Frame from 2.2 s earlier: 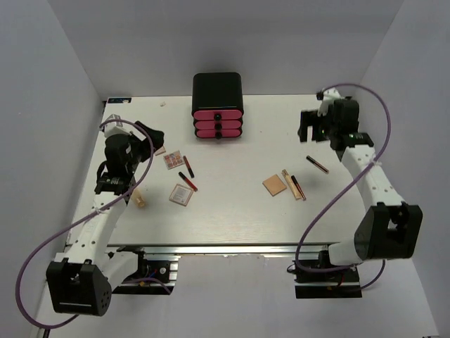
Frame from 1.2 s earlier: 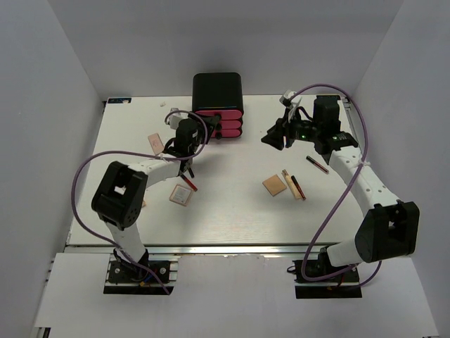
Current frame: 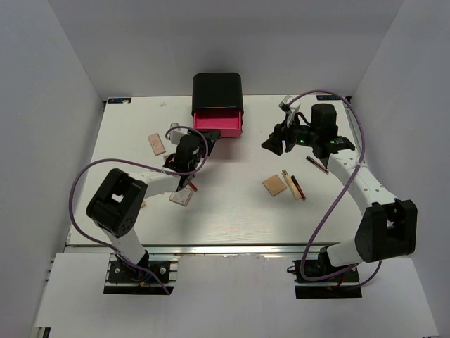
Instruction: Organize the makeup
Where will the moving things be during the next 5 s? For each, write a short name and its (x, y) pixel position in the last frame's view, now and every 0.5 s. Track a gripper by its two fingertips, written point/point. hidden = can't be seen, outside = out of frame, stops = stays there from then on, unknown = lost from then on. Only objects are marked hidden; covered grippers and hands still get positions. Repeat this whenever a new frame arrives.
tan square compact: (274, 185) (274, 185) (274, 185) (275, 185) (276, 185) (274, 184) (264, 165) (235, 121) hidden hidden hidden
robot's left gripper: (214, 136)/(217, 131) (212, 147)/(219, 134) (191, 151)/(202, 135) (169, 161)/(185, 146) (165, 162)/(182, 147) (148, 155)/(166, 140) (135, 152)/(148, 136) (142, 154)/(156, 140) (142, 154)/(157, 140) (145, 153)/(161, 141) (149, 147)/(165, 138)
robot's right gripper: (261, 144)/(269, 136) (261, 151)/(272, 137) (265, 187)/(279, 175) (269, 188)/(285, 179) (266, 189)/(282, 180) (265, 188)/(278, 179) (255, 171)/(265, 158) (214, 116)/(224, 101) (219, 125)/(224, 108) (222, 135)/(225, 115) (224, 124)/(233, 104)

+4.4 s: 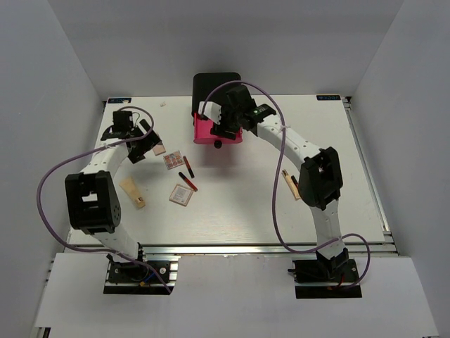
pale pink rectangular palette: (157, 144) (159, 144) (161, 145) (160, 149) (173, 149) (206, 134) (209, 116) (208, 125) (206, 134) stops
dark red lip gloss with black cap: (188, 166) (188, 166) (188, 166) (191, 166) (201, 165) (217, 163) (230, 159) (240, 157) (248, 154) (254, 151) (258, 150)
bright red lip gloss with black cap: (188, 181) (188, 181) (188, 181) (192, 184) (203, 187) (216, 185) (225, 183) (233, 181) (238, 179) (243, 177) (246, 177)
robot's left gripper: (144, 156)/(160, 143) (147, 148)/(163, 138) (152, 151)/(168, 145) (154, 150)/(163, 146) (161, 148)/(171, 143) (202, 140)/(212, 139) (203, 125)/(214, 123) (201, 135)/(212, 133) (198, 126)/(210, 123) (156, 153)/(169, 136) (169, 165)/(180, 148)
robot's right gripper: (222, 134)/(224, 116) (222, 132)/(228, 111) (243, 116)/(256, 97) (251, 125)/(265, 108) (257, 129)/(270, 114) (256, 133)/(269, 118) (257, 143)/(270, 129) (257, 143)/(270, 129) (258, 143)/(271, 128) (259, 153)/(272, 138) (260, 158)/(273, 144)

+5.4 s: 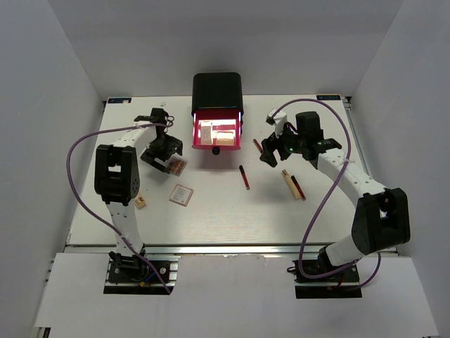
clear nine-pan eyeshadow palette: (176, 166) (176, 166) (179, 157) (212, 126) (225, 126) (226, 134) stops
bright red lip gloss with black cap: (244, 177) (241, 178) (237, 179) (233, 180) (228, 181) (223, 183) hidden (209, 189) (204, 191) (198, 194) (202, 192)
robot's left gripper: (168, 173)/(180, 156) (171, 172)/(180, 160) (167, 159)/(178, 145) (213, 125)/(228, 118) (214, 125)/(232, 124) (209, 128)/(231, 128) (139, 134)/(158, 120) (121, 148)/(143, 133) (119, 152)/(143, 139) (120, 153)/(143, 139) (133, 180)/(152, 164)
robot's right gripper: (260, 158)/(273, 144) (260, 157)/(273, 144) (260, 158)/(273, 144) (260, 158)/(273, 144) (261, 157)/(273, 143) (260, 157)/(273, 143) (216, 203)/(215, 185) (173, 210)/(182, 192) (175, 202)/(184, 184) (178, 199)/(186, 184) (176, 202)/(182, 188)

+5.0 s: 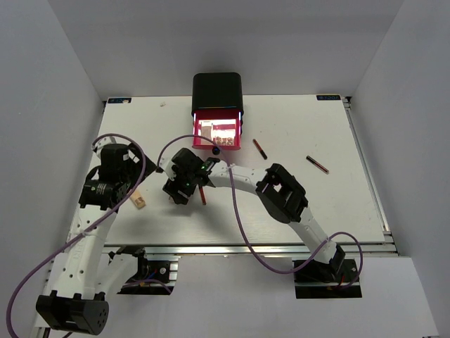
black drawer organizer: (217, 104) (217, 104) (217, 104) (217, 104) (217, 104) (217, 103) (216, 99) (215, 95) stops
pink drawer with black knob: (217, 131) (217, 131) (217, 131) (217, 131) (217, 131) (217, 129) (219, 124) (217, 117) (217, 115) stops
pale pink rectangular palette: (206, 134) hidden (206, 134) (206, 134) (206, 134) (207, 133) (209, 127) (207, 118) stops
pink square compact with white label: (180, 193) (189, 155) (208, 131) (211, 134) (213, 137) (214, 135) (215, 129) (214, 119) stops
robot's left gripper: (133, 180)/(152, 164) (134, 173)/(143, 161) (158, 189)/(169, 175) (162, 191)/(172, 175) (170, 176)/(170, 176) (169, 174)/(177, 164) (170, 167)/(178, 157) (172, 167)/(181, 157) (174, 166)/(182, 157) (179, 163)/(183, 158) (179, 162)/(183, 156)
robot's right gripper: (176, 202)/(182, 188) (188, 160)/(194, 145) (208, 140)/(215, 123) (214, 140)/(220, 121) (227, 145)/(227, 145) (232, 159)/(232, 159) (228, 141)/(228, 141) (218, 115)/(218, 115) (225, 105)/(225, 105) (216, 131)/(216, 131) (222, 133)/(222, 133)

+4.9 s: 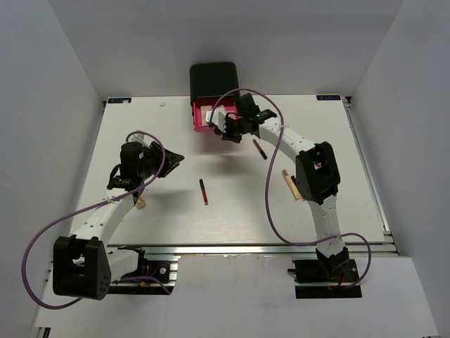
pink drawer with black knob: (217, 115) (216, 106) (215, 101) stops
pink drawer with black knob: hidden (215, 109) (215, 109) (215, 109) (215, 109) (215, 109) (216, 111) (216, 116) stops
robot's left gripper: (179, 162)/(183, 157) (178, 162)/(185, 153) (196, 149)/(202, 140) (211, 136)/(215, 127) (215, 127)/(218, 117) (217, 120)/(219, 110) (216, 118)/(216, 112) (218, 131)/(219, 125) (216, 141)/(221, 123) (186, 136)/(205, 125) (168, 148)/(186, 143)
robot's right gripper: (222, 139)/(222, 139) (222, 120)/(222, 120) (219, 112)/(223, 106) (236, 122)/(236, 121) (264, 123)/(264, 123) (266, 130)/(266, 130) (267, 133)/(267, 133) (266, 144)/(271, 139) (260, 155)/(268, 150) (258, 152)/(264, 149) (262, 159)/(263, 159)

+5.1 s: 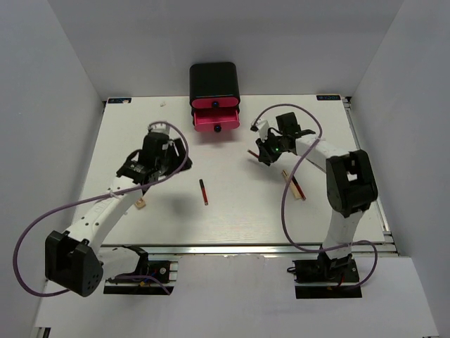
dark red lip gloss with black cap: (257, 156) (213, 114) hidden hidden hidden hidden hidden hidden hidden hidden hidden
bright red lip gloss with black cap: (203, 192) (203, 192) (203, 192) (203, 192) (205, 191) (212, 180) (216, 148) (219, 117) (218, 115) hidden hidden
robot's left gripper: (174, 165)/(190, 161) (189, 186)/(205, 183) (193, 196)/(209, 195) (195, 197)/(208, 196) (204, 186)/(207, 186) (211, 175)/(213, 175) (224, 123)/(225, 121) (216, 114)/(217, 112) (212, 118)/(212, 115) (212, 119)/(213, 111) (215, 98)/(215, 95)
robot's right gripper: (259, 159)/(260, 158) (215, 115)/(215, 114) (218, 122)/(219, 114) (222, 127)/(225, 118) (248, 120)/(255, 109) (306, 139)/(307, 139) (308, 149)/(310, 149) (307, 155)/(309, 154) (305, 156)/(312, 155) (301, 160)/(314, 155) (308, 169)/(319, 161)

